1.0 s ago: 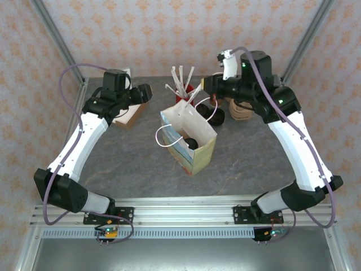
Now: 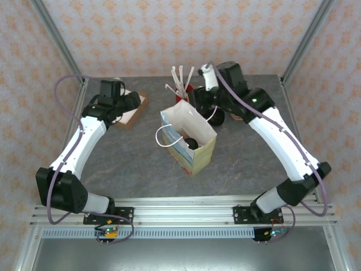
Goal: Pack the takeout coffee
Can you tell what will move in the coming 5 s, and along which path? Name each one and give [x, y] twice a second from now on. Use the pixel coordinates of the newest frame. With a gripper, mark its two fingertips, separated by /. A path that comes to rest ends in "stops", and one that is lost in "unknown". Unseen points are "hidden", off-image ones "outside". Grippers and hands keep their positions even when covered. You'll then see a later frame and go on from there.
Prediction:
white paper napkin: [124, 105] [124, 105] [124, 105] [124, 104] [125, 103] [124, 102] [122, 101] [132, 81] [150, 87] [176, 110] [186, 123]
robot's left gripper: [121, 103]/[135, 98] [108, 111]/[121, 105] [111, 115]/[124, 109] [116, 115]/[124, 111] [121, 111]/[123, 110] [121, 107]/[121, 107] [115, 93]/[115, 93] [118, 70]/[119, 70] [157, 99]/[157, 99] [171, 115]/[171, 115] [183, 122]/[184, 122]
robot's right gripper: [190, 95]/[202, 91] [207, 85]/[226, 82] [206, 86]/[224, 83] [204, 87]/[222, 85] [204, 88]/[222, 85] [204, 88]/[222, 86] [203, 88]/[222, 86] [210, 84]/[229, 83] [228, 82]/[248, 83] [234, 92]/[254, 93] [235, 96]/[256, 98]

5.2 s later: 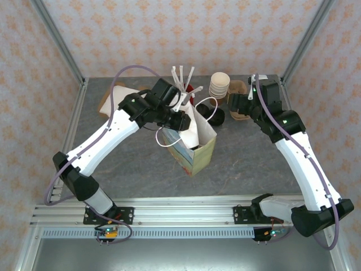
robot's left gripper: [183, 123]/[188, 124] [182, 117]/[192, 120] [192, 119]/[198, 121] [193, 121]/[201, 124] [161, 96]/[175, 101] [180, 97]/[189, 100] [189, 108]/[192, 109] [183, 111]/[192, 114] [116, 101]/[140, 97] [102, 124]/[123, 121] [105, 127]/[125, 125]
robot's right gripper: [234, 98]/[254, 99] [231, 99]/[251, 100] [229, 97]/[249, 98] [227, 98]/[247, 99] [232, 97]/[253, 98] [231, 95]/[251, 97] [231, 95]/[251, 97] [231, 96]/[251, 97] [247, 99]/[271, 105] [248, 117]/[268, 122] [247, 115]/[268, 120]

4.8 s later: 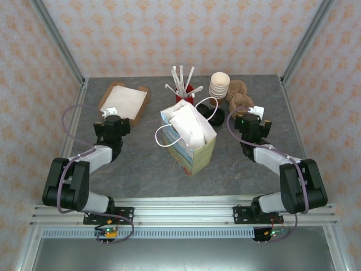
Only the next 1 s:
robot's left gripper: [101, 123]/[122, 120] [107, 128]/[127, 126] [107, 126]/[127, 124]
robot's right gripper: [244, 117]/[264, 121] [245, 120]/[265, 124] [244, 125]/[263, 130]

